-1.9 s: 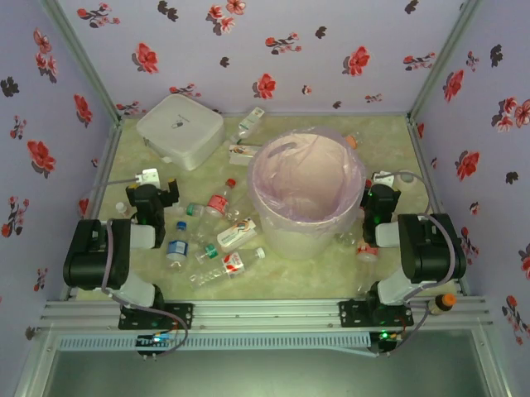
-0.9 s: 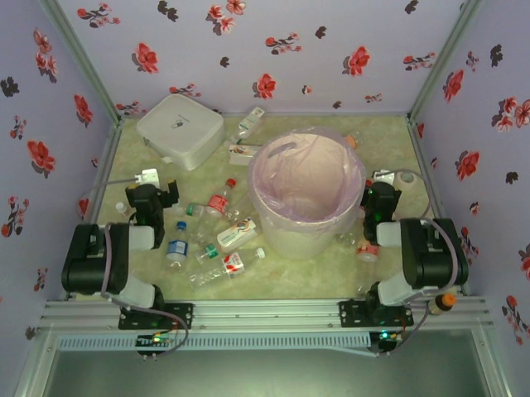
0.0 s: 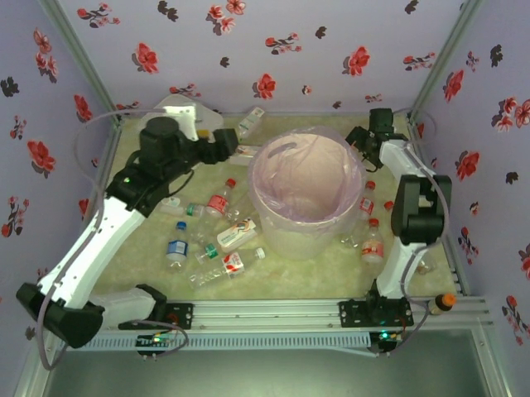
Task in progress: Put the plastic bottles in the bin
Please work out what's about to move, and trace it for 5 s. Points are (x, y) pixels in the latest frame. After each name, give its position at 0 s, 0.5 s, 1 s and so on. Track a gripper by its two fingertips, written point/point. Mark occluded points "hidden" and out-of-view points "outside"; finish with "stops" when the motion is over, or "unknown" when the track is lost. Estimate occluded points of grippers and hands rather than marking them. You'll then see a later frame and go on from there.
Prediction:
clear bottle with orange cap: (347, 144) hidden hidden hidden (361, 114) (315, 166) (295, 193) (291, 201) (290, 206) stops
robot's left gripper: (208, 131)/(233, 127) (233, 152)/(258, 152) (236, 159)/(260, 158) (236, 160)/(260, 157) (239, 161)/(263, 158) (238, 160)/(263, 157) stops
robot's right gripper: (355, 140)/(376, 155) (342, 133)/(359, 150) (348, 134)/(357, 144) (415, 97)/(424, 106) (361, 100)/(373, 104) (300, 158)/(311, 155) (290, 184)/(311, 176) (292, 165)/(326, 156) (388, 149)/(426, 162) (354, 194)/(381, 206) (353, 197)/(373, 206)

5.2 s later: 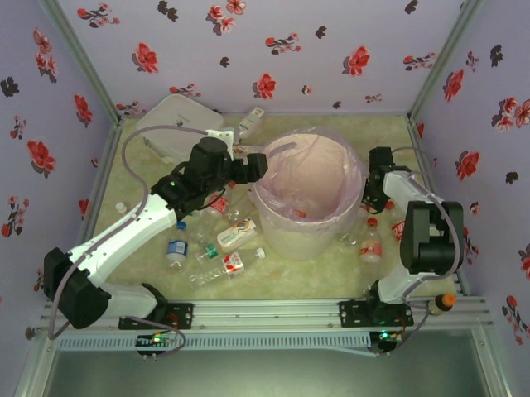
red-capped bottle with red label: (359, 213) (393, 160) (373, 114) (315, 159) (305, 185) (300, 206) stops
robot's right gripper: (357, 195)/(372, 203) (393, 140)/(409, 148) (380, 89)/(398, 93) (300, 147)/(315, 142) (294, 185)/(307, 180) (284, 191)/(309, 182) (295, 159)/(330, 148) (397, 159)/(437, 167) (363, 224)/(393, 234) (356, 230)/(380, 239) (359, 232)/(373, 238)

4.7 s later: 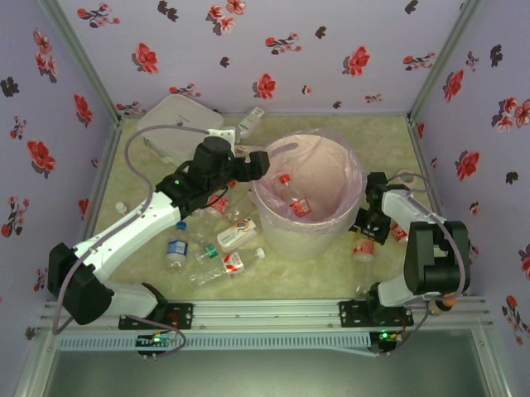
red-capped bottle with orange-red label: (363, 255) (367, 245) (368, 191) (370, 137) (337, 143) (303, 184) (299, 201) (295, 204) stops
robot's right gripper: (358, 232)/(375, 239) (363, 218)/(377, 224) (400, 147)/(416, 155) (413, 90)/(430, 97) (303, 95)/(318, 93) (282, 171)/(295, 166) (282, 182)/(297, 177) (286, 165)/(317, 153) (379, 120)/(422, 119) (405, 195)/(442, 195) (390, 212)/(421, 213)

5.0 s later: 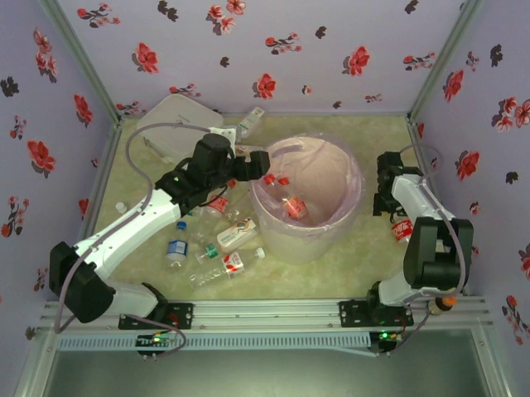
white bin with pink liner: (306, 198) (306, 198) (306, 198) (306, 198) (306, 197) (306, 197) (306, 197) (306, 197) (305, 197) (323, 196) (342, 196)
red-capped bottle with red label: (296, 208) (296, 208) (296, 208) (296, 208) (296, 208) (296, 208) (296, 208) (296, 208) (295, 208) (311, 207) (327, 205)
red-capped bottle with orange-red label: (294, 206) (294, 206) (294, 206) (294, 206) (294, 206) (294, 206) (294, 206) (294, 206) (294, 206) (310, 205) (326, 204)
Coca-Cola bottle: (407, 237) (403, 233) (399, 229) (390, 211) (386, 169) (365, 143) (328, 134) (312, 189) (307, 201) (323, 198) (338, 196)
robot's left gripper: (237, 156)/(265, 152) (237, 155)/(265, 152) (237, 155)/(265, 152) (237, 155)/(264, 152) (237, 156)/(264, 152) (237, 156)/(264, 152) (238, 155)/(265, 151) (239, 154)/(266, 150) (240, 153)/(267, 149) (242, 153)/(270, 148) (266, 149)/(295, 147)
robot's right gripper: (390, 213)/(421, 213) (385, 217)/(411, 219) (393, 203)/(409, 206) (385, 187)/(400, 192) (389, 141)/(403, 148) (402, 84)/(417, 89) (325, 102)/(339, 102) (295, 165)/(310, 162) (289, 179)/(307, 176) (289, 153)/(321, 147) (363, 140)/(402, 147)

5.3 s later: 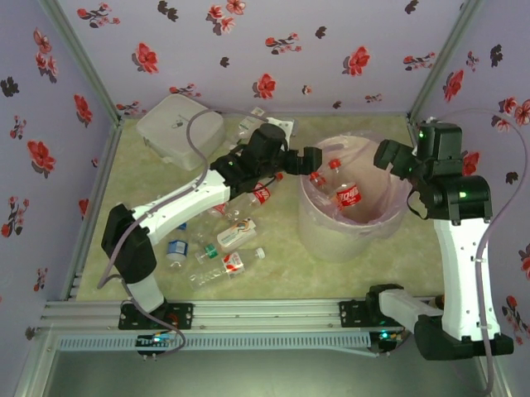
green-capped bottle with white-green label: (248, 125) (248, 125) (248, 125) (248, 125) (248, 124) (248, 121) (248, 117) (249, 117) (258, 136) (279, 144) (319, 134)
robot's left gripper: (291, 149)/(320, 150) (273, 139)/(303, 147) (233, 111)/(260, 113) (231, 123)/(254, 124) (232, 133)/(252, 135) (236, 136)/(246, 137) (230, 127)/(240, 128) (241, 143)/(251, 145) (253, 169)/(262, 172) (256, 169)/(265, 173) (245, 164)/(265, 173)
robot's right gripper: (389, 150)/(427, 163) (391, 153)/(426, 168) (380, 154)/(415, 168) (378, 167)/(413, 179) (376, 168)/(411, 179) (376, 168)/(411, 179) (375, 158)/(409, 170) (312, 134)/(341, 137) (261, 142)/(290, 140) (266, 134)/(282, 132) (272, 115)/(285, 114)

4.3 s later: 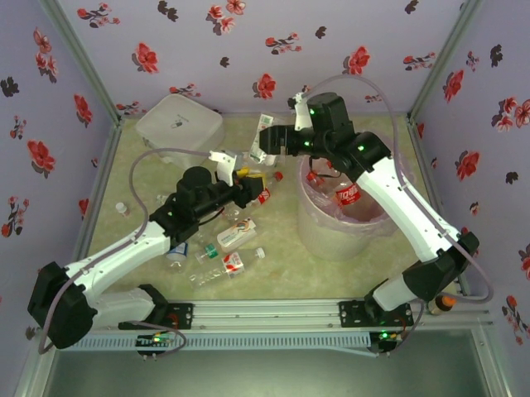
white bin with pink liner: (353, 194) (353, 194) (353, 194) (353, 194) (348, 192) (338, 190) stops
red-capped bottle with red label: (335, 203) (335, 203) (335, 203) (335, 203) (331, 201) (324, 198) stops
red-capped bottle with orange-red label: (334, 203) (334, 203) (334, 203) (334, 203) (330, 201) (322, 197) stops
Coca-Cola bottle: (347, 194) (347, 194) (347, 194) (347, 194) (344, 192) (338, 188) stops
green-capped bottle with white-green label: (263, 148) (303, 138) (343, 128) (358, 146) (340, 180) (334, 181) (335, 185) stops
green-capped bottle with white label: (255, 161) (255, 161) (255, 161) (255, 161) (255, 161) (255, 161) (254, 160) (254, 160) (254, 158) (252, 151) (250, 143)
robot's left gripper: (256, 169)/(265, 173) (251, 166)/(264, 172) (235, 168)/(258, 175) (223, 173)/(249, 176) (222, 180)/(246, 183) (223, 181)/(247, 185) (226, 185)/(250, 188) (216, 161)/(242, 156) (230, 166)/(244, 145) (239, 163)/(246, 147) (234, 155)/(239, 143)
robot's right gripper: (262, 136)/(285, 134) (267, 129)/(279, 127) (315, 99)/(329, 98) (371, 134)/(387, 132) (337, 175)/(349, 173) (325, 170)/(339, 171) (328, 170)/(355, 170) (336, 165)/(365, 166) (341, 165)/(372, 166) stops

